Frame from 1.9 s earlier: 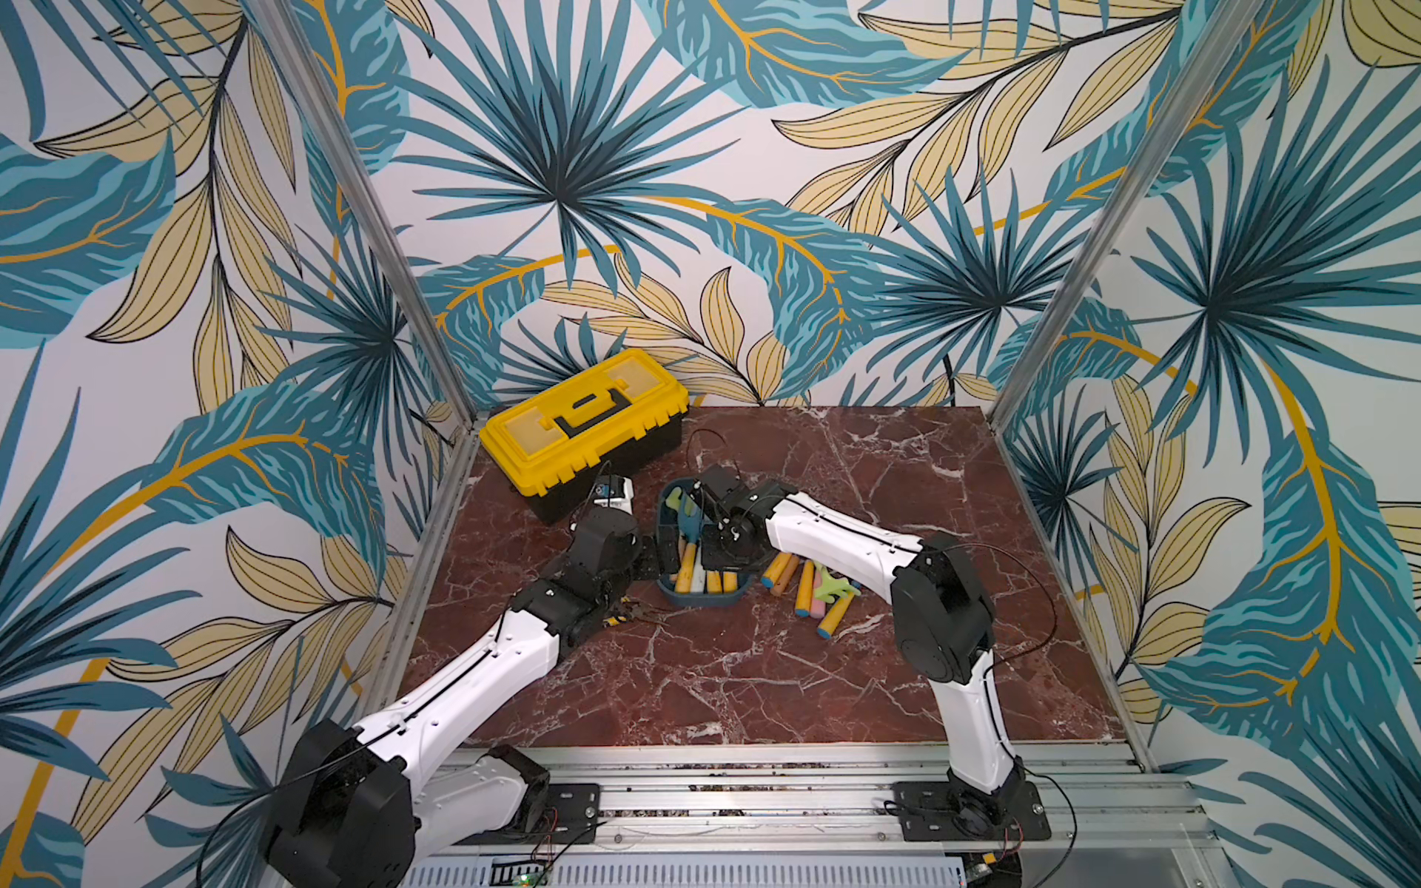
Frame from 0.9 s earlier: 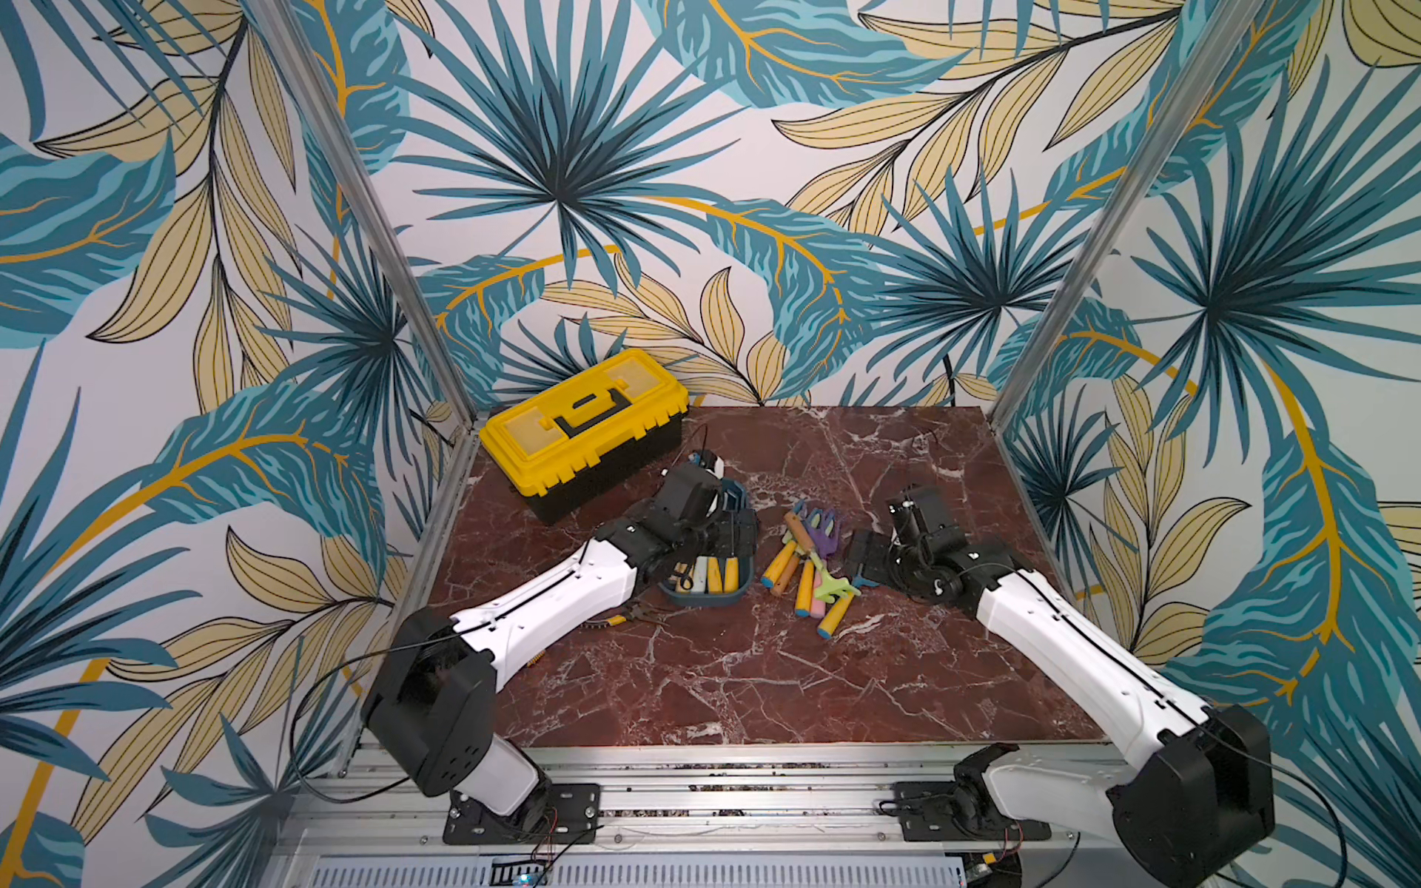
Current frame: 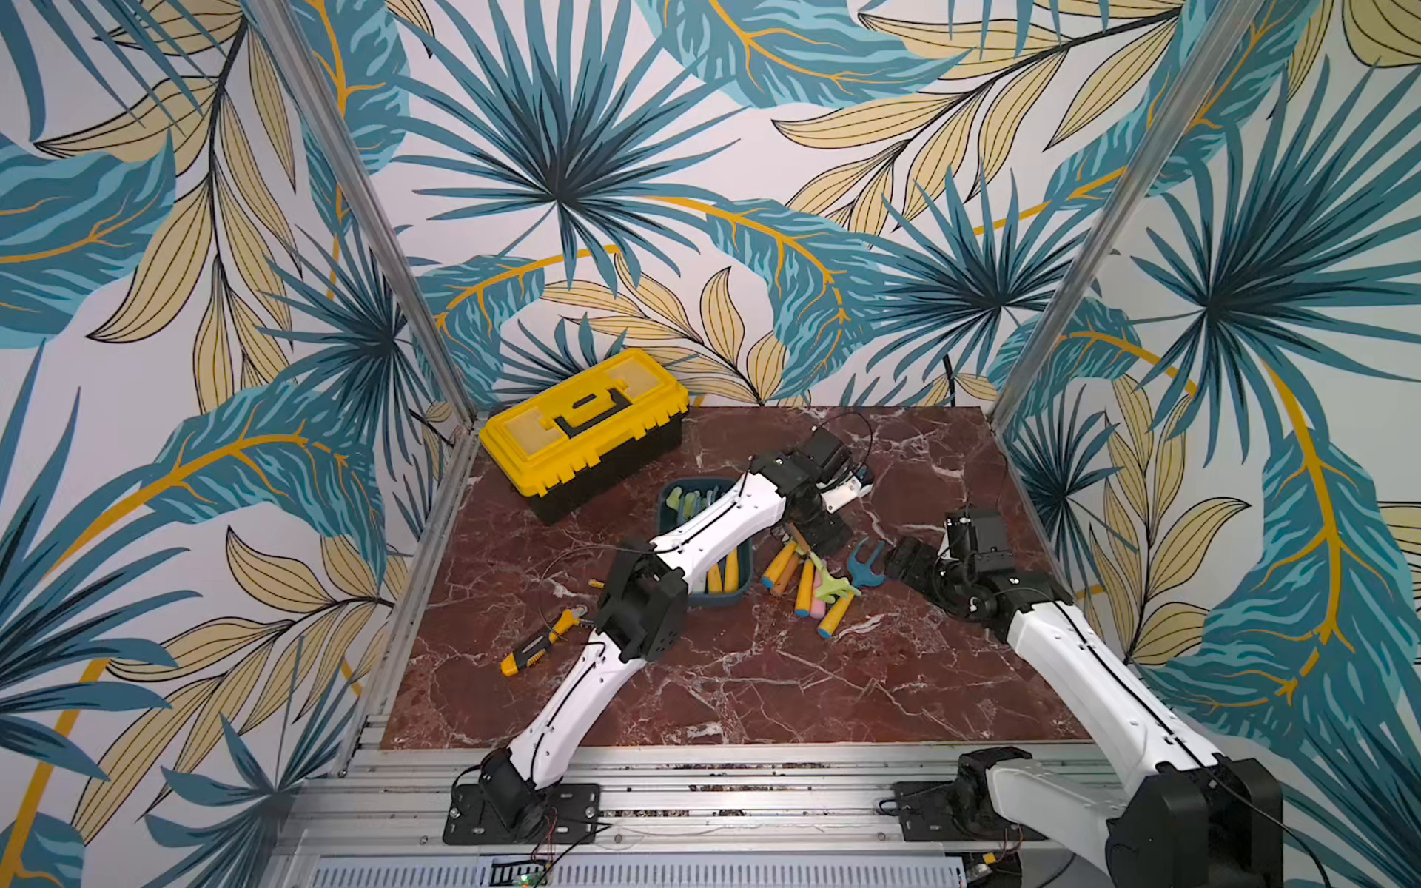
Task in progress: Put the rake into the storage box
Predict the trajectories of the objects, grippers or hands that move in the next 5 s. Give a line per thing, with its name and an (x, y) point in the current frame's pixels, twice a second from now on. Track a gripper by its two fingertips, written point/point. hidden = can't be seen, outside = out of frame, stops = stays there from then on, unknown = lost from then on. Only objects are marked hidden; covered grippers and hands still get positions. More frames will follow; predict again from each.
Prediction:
green rake with wooden handle: (817, 562) (819, 563) (821, 573) (814, 583) (806, 591) (802, 595) (791, 633) (791, 633) (791, 633) (786, 642) (782, 653)
robot's left gripper: (814, 511)/(841, 547) (798, 538)/(821, 571) (797, 568)/(824, 603) (785, 569)/(809, 611) (793, 553)/(811, 603) (782, 554)/(800, 601) (768, 598)/(791, 644) (753, 633)/(778, 678) (777, 602)/(800, 652) (765, 614)/(787, 660) (756, 644)/(775, 684)
robot's right gripper: (887, 558)/(933, 586) (885, 560)/(928, 588) (881, 561)/(923, 589) (877, 563)/(918, 590) (877, 562)/(918, 590) (875, 564)/(915, 592) stops

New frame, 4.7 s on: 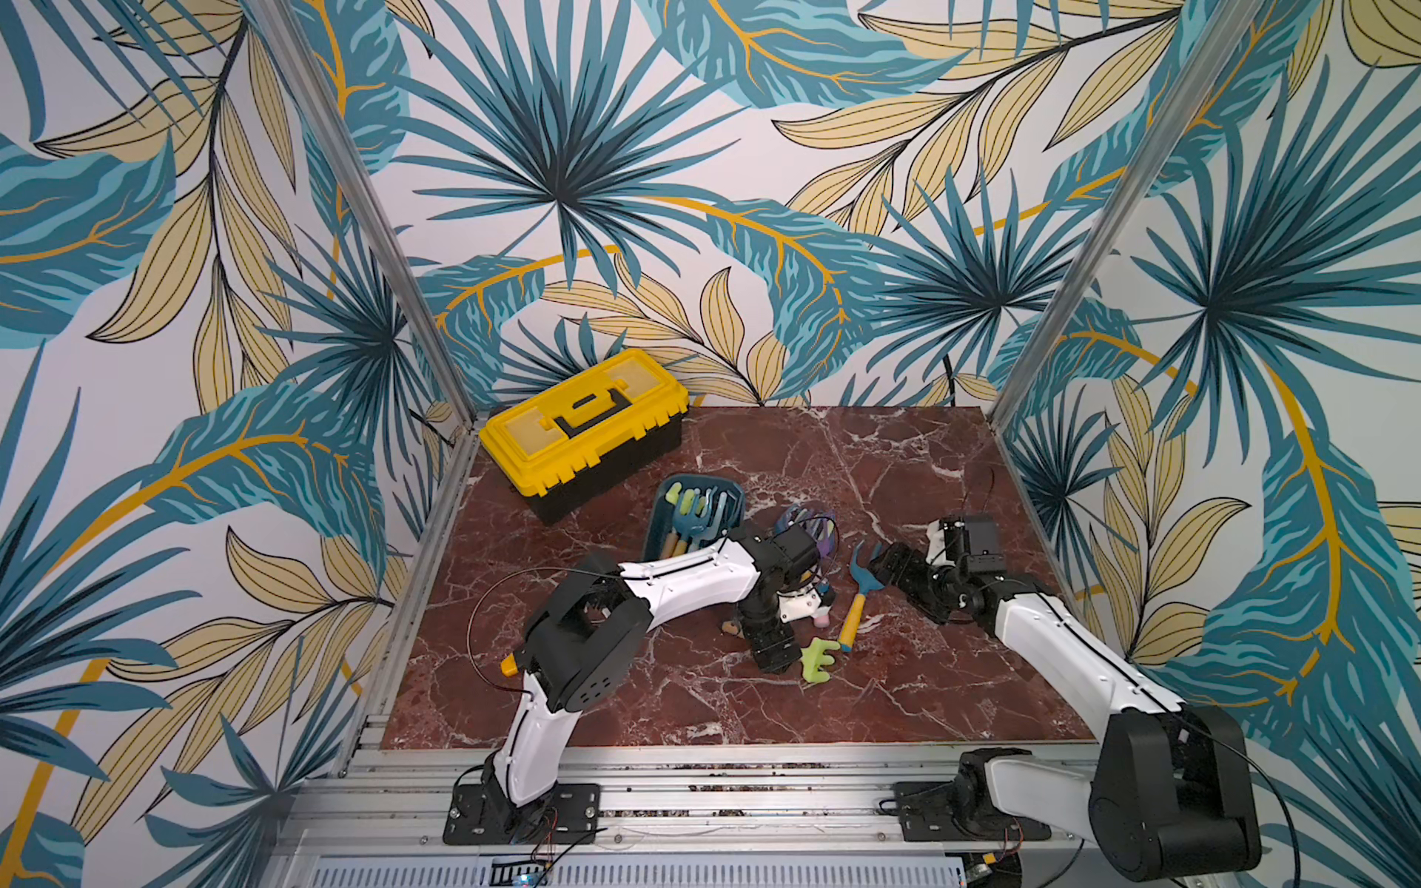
green rake with wooden handle: (784, 648) (781, 656) (778, 660) (775, 625) (714, 548) (677, 546) (673, 533) stops
robot's left gripper: (759, 626)/(781, 672) (753, 649)/(770, 684) (750, 669)/(758, 683) (745, 627)/(754, 641) (693, 557)/(707, 564) (670, 543)/(684, 548) (658, 535)/(696, 544) (648, 521)/(706, 535) (603, 556)/(662, 561) (600, 542)/(660, 544) (600, 542)/(660, 544)
robot's right gripper: (869, 566)/(906, 593) (869, 565)/(906, 592) (873, 563)/(911, 591) (879, 562)/(918, 590) (880, 562)/(918, 590) (879, 562)/(917, 591) (878, 562)/(916, 591) (888, 580)/(929, 610) (857, 607)/(901, 629) (847, 611)/(882, 627) (852, 609)/(872, 618)

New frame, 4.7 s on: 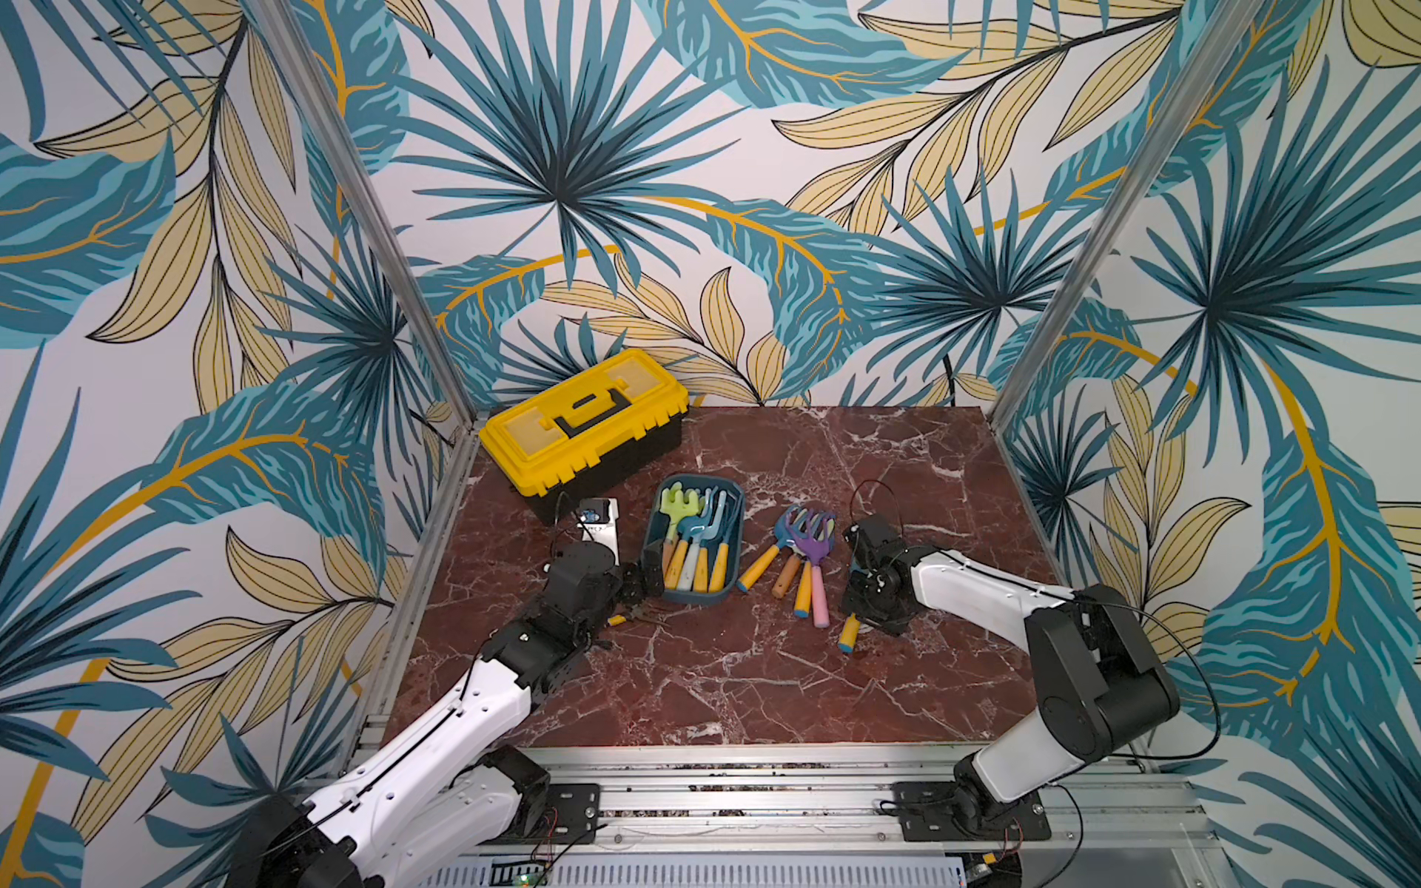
teal rake with yellow handle: (859, 597) (864, 599) (864, 599) (864, 599) (864, 599) (864, 599) (861, 597) (831, 575) (798, 572) (775, 588) (776, 591)
robot's right gripper: (848, 610)/(878, 623) (853, 608)/(870, 616) (818, 562)/(835, 569) (724, 548)/(741, 552) (796, 566)/(853, 580) (830, 591)/(876, 605) (840, 601)/(866, 612) (825, 589)/(839, 595) (752, 540)/(766, 544) (753, 576)/(779, 583) (747, 583)/(774, 594)

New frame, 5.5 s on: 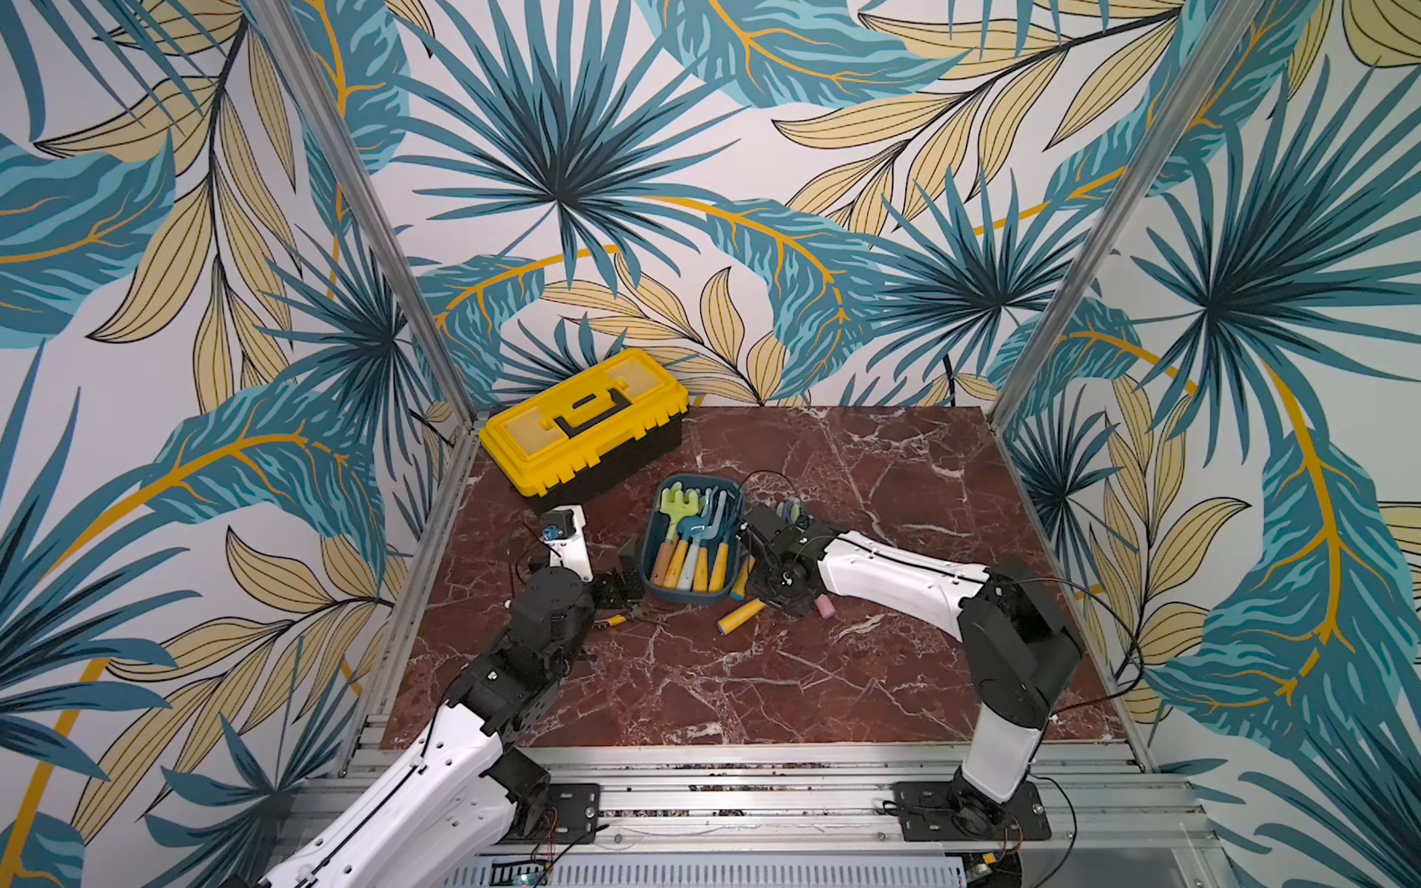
teal rake with yellow handle: (773, 591) (773, 591) (773, 593) (770, 584) (742, 557) (712, 550) (706, 549) stops
robot's left gripper: (575, 540)/(637, 538) (576, 540)/(638, 538) (575, 540)/(637, 538) (572, 542)/(634, 540) (571, 542)/(633, 539) (569, 541)/(632, 538) (568, 541)/(631, 538) (568, 541)/(631, 538) (575, 542)/(637, 541) (618, 550)/(674, 551) (667, 535)/(723, 535)
robot's right gripper: (758, 588)/(784, 601) (753, 589)/(780, 603) (750, 596)/(770, 607) (766, 590)/(776, 596) (720, 538)/(731, 543) (691, 553)/(702, 555) (699, 544)/(712, 546) (693, 544)/(716, 549) (730, 527)/(778, 539) (822, 553)/(874, 572) (820, 568)/(863, 578)

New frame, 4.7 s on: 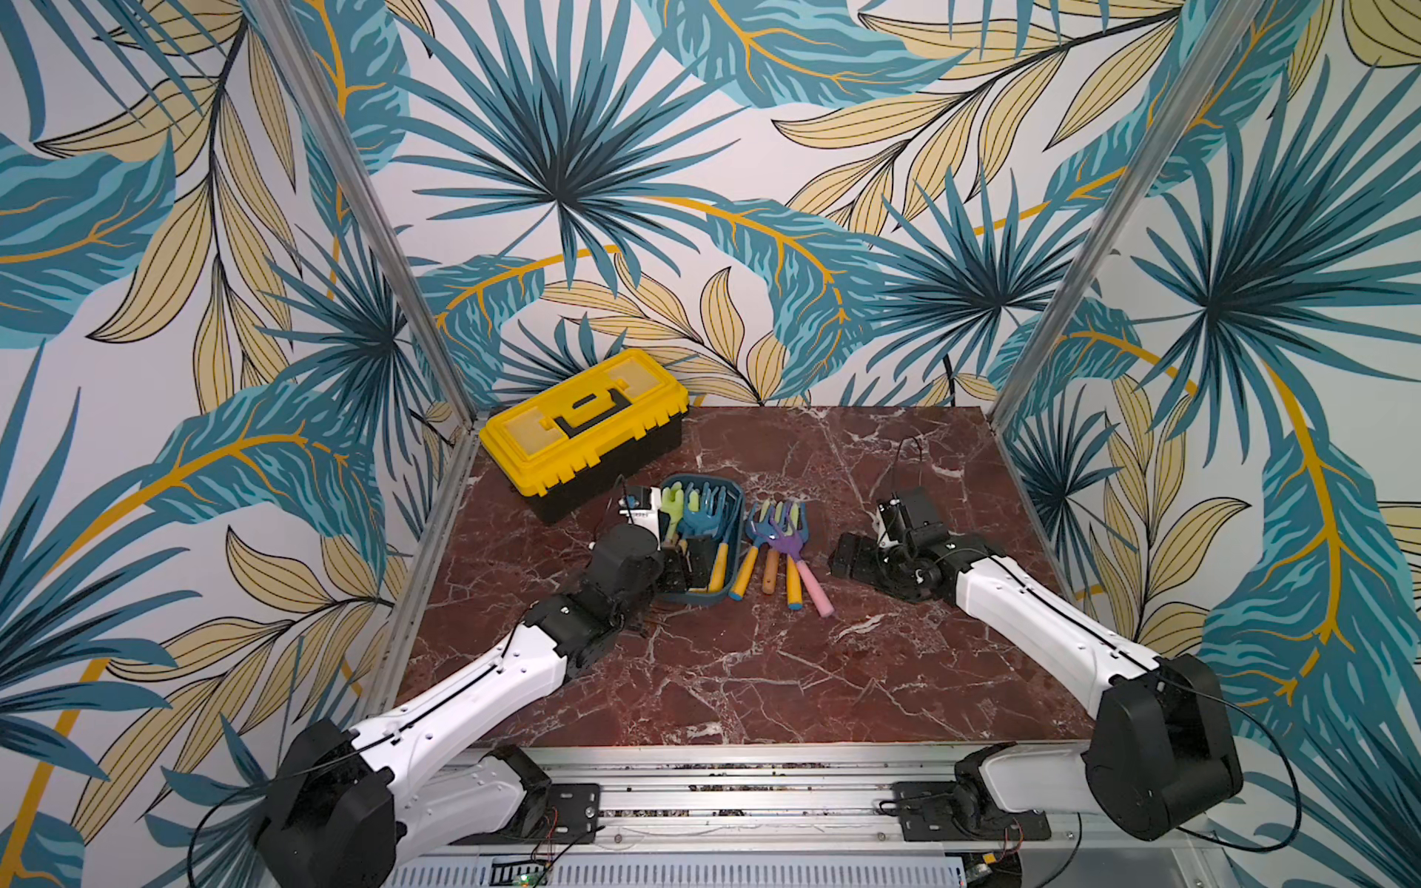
purple rake with pink handle: (802, 562) (802, 562) (804, 562) (811, 560) (814, 552) (794, 563) (800, 585) (801, 589) (808, 577) (767, 554) (706, 542)
robot's left gripper: (654, 539)/(710, 539) (635, 521)/(693, 520) (587, 541)/(647, 538) (590, 537)/(649, 534) (588, 535)/(648, 532) (584, 536)/(644, 532) stops
robot's right gripper: (829, 561)/(879, 580) (811, 575)/(848, 581) (801, 580)/(831, 581) (806, 584)/(826, 584) (815, 569)/(829, 569) (780, 575)/(793, 576) (796, 608)/(811, 609) (792, 603)/(816, 604) (802, 587)/(814, 588) (772, 547)/(783, 549) (693, 538)/(704, 541)

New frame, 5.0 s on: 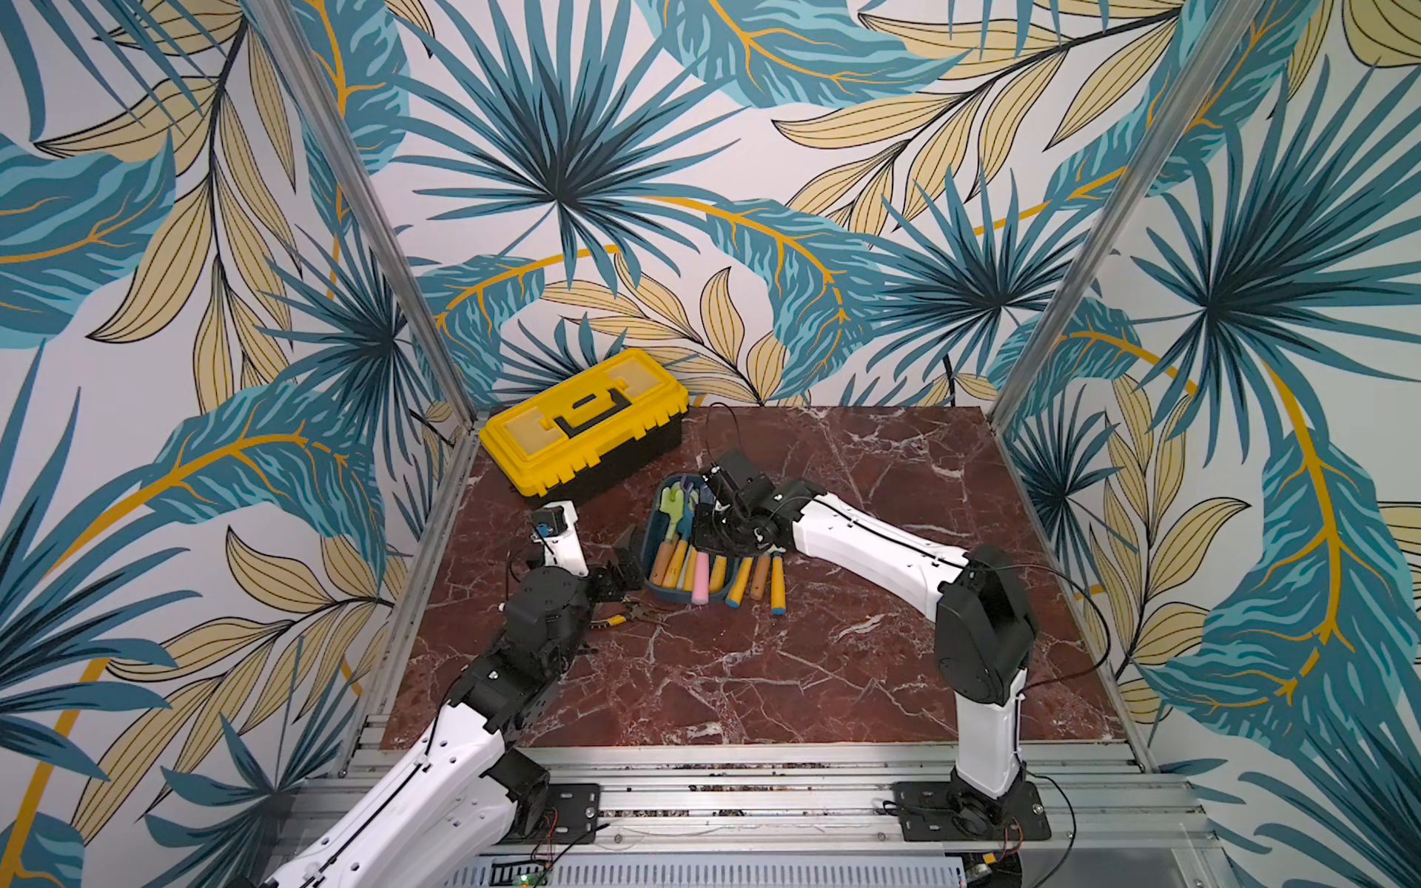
robot's left gripper: (574, 533)/(634, 529) (571, 532)/(631, 527) (571, 533)/(632, 528) (574, 535)/(634, 530) (577, 535)/(637, 530) (601, 547)/(659, 546) (700, 548)/(754, 554) (775, 562)/(814, 567) (771, 571)/(810, 577) (773, 571)/(801, 577) (784, 569)/(796, 572)
robot's right gripper: (693, 538)/(704, 541) (693, 534)/(703, 536) (702, 536)/(714, 538) (701, 532)/(714, 534) (700, 528)/(716, 531) (749, 525)/(790, 531) (851, 548)/(906, 564) (880, 544)/(934, 566) stops

